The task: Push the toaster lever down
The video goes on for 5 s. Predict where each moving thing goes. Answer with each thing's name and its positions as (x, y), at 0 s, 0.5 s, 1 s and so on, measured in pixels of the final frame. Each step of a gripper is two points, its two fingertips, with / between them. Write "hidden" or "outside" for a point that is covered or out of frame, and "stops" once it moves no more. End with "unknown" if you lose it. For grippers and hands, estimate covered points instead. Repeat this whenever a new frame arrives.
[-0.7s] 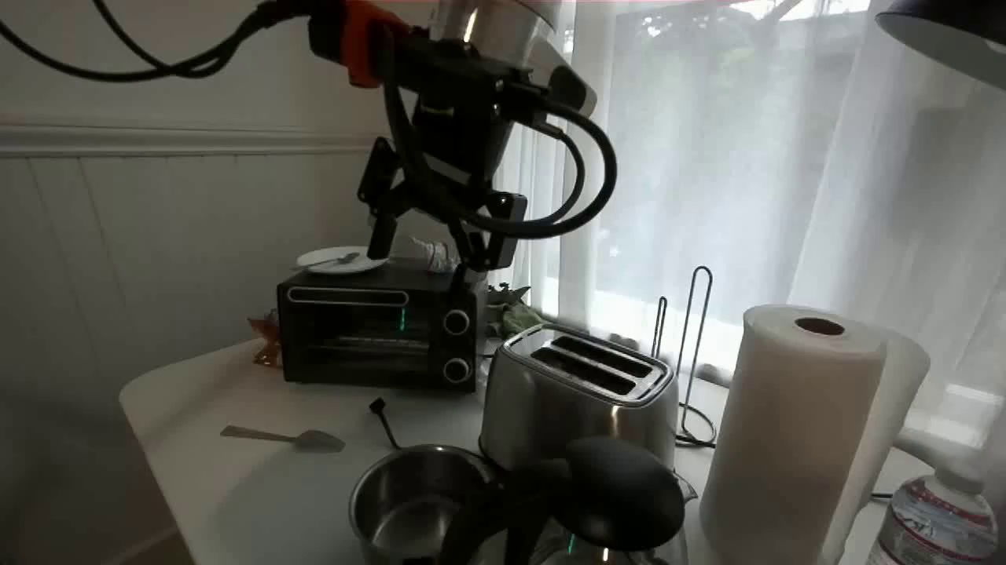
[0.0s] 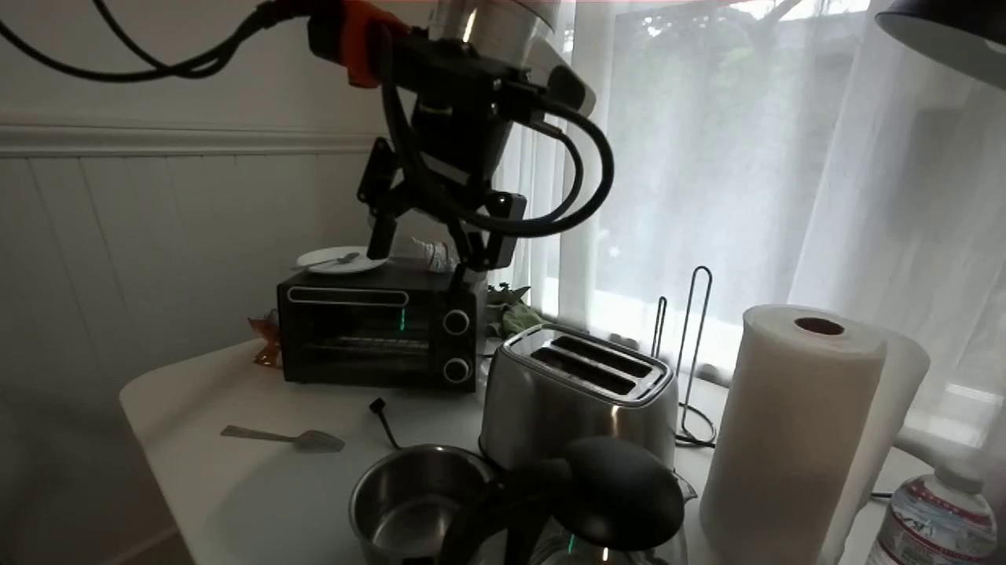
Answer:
gripper: (454, 303)/(383, 262) (435, 271)/(379, 247) (444, 280)/(414, 270) (460, 311)/(454, 309) (471, 332)/(471, 332) (487, 338)/(487, 338) (503, 346)/(503, 346) (507, 358)/(506, 358) (502, 363)/(502, 363) (499, 372)/(499, 372) (505, 373)/(505, 373)

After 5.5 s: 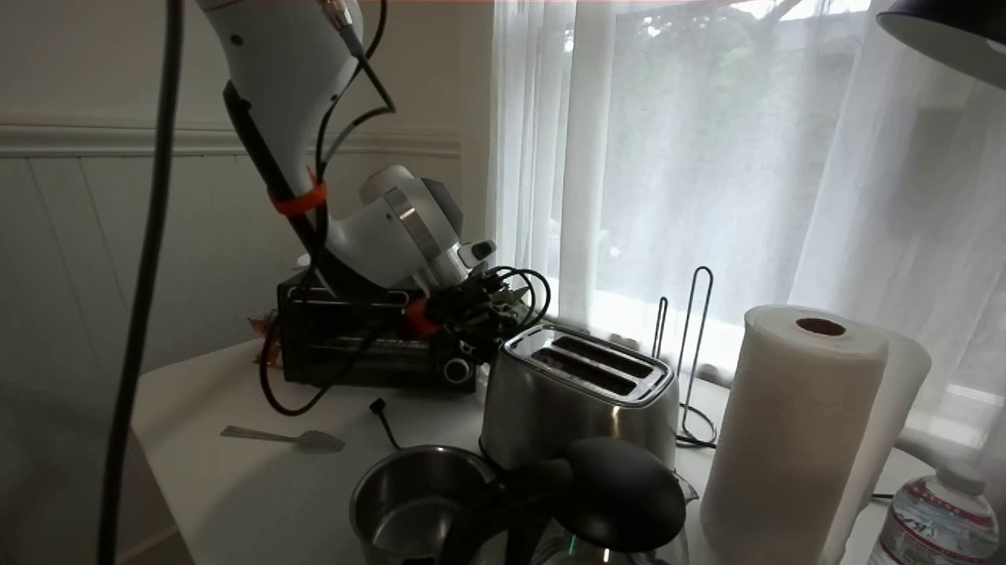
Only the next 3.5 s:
gripper: (510, 375)/(509, 375) (505, 382)/(505, 382) (499, 385)/(498, 385) (498, 384)/(498, 384) (500, 370)/(499, 370) (499, 339)/(498, 339) (464, 281)/(444, 282) (443, 191)/(396, 184)

